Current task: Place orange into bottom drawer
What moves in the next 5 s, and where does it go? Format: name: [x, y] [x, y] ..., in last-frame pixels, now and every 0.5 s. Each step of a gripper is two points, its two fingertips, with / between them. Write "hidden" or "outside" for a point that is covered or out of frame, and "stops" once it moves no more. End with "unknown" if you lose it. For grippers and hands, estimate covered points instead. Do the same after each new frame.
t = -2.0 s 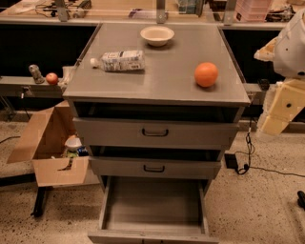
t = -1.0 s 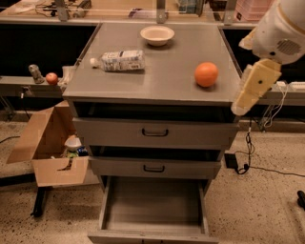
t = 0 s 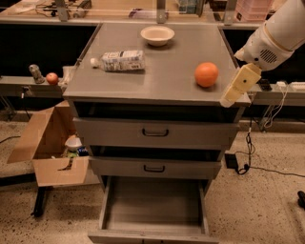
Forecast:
gripper: [224, 104]/[235, 55] [221, 98]/[236, 54] [216, 93]/[234, 54] [212, 91]/[232, 55] [208, 89]/[230, 56] [203, 88]/[224, 57] [199, 87]/[215, 61] [198, 86]/[203, 69] [198, 86]/[200, 67] [200, 87]/[202, 66] [201, 96]/[202, 74]

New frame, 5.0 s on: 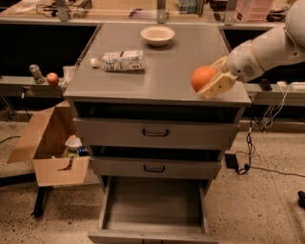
orange: [205, 80] [206, 112] [206, 124] [205, 135] [207, 162] [208, 178] [208, 183] [206, 198] [203, 203] [198, 206] [193, 206]
gripper: [201, 96]/[202, 74] [203, 128]/[203, 106] [203, 141]/[203, 118] [202, 151]/[202, 129] [203, 176]/[204, 156] [204, 192]/[205, 172] [204, 197]/[205, 178] [200, 210]/[202, 192] [197, 214]/[199, 197] [193, 216]/[195, 201] [188, 216]/[190, 202]

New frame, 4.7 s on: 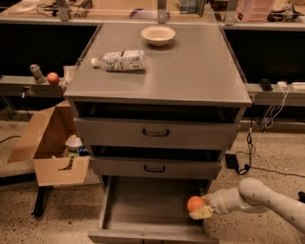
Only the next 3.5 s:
orange: [196, 205] [191, 207] [187, 208] [183, 208] [180, 209] [177, 210] stops
gripper: [191, 216]/[193, 201] [186, 216]/[188, 202] [182, 216]/[183, 203] [178, 217]/[180, 204] [175, 217]/[177, 205] [173, 218]/[175, 206] [173, 218]/[177, 204] [172, 219]/[178, 203]

